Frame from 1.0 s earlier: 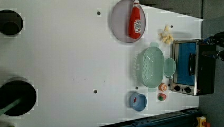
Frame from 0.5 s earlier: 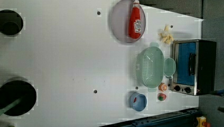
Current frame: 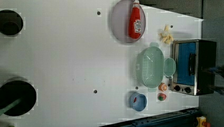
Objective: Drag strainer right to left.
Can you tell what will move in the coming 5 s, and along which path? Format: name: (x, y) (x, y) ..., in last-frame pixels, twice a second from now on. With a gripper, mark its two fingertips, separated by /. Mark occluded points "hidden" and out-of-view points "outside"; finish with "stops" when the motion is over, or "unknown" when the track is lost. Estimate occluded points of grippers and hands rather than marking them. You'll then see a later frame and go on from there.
green oval strainer: (150, 67) (150, 67) (149, 67) (149, 67) (144, 68) (137, 69) (128, 71) (121, 70) (112, 69) (103, 68) (95, 68)
black robot gripper: (203, 69)/(208, 86) (160, 69)/(165, 84) (152, 65)/(156, 80) (145, 62)/(146, 77) (137, 61)/(138, 76) (128, 61)/(130, 77) (119, 62)/(120, 79) (110, 61)/(112, 79) (101, 60)/(102, 78) (90, 58)/(91, 77) (80, 59)/(81, 78)

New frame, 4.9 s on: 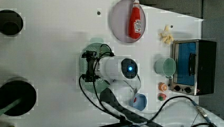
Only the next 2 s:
green oval strainer: (96, 68) (91, 70) stops
black robot gripper: (82, 57)/(82, 76) (78, 65)/(80, 83) (126, 59)/(128, 78) (174, 53)/(176, 74) (215, 49)/(216, 70)

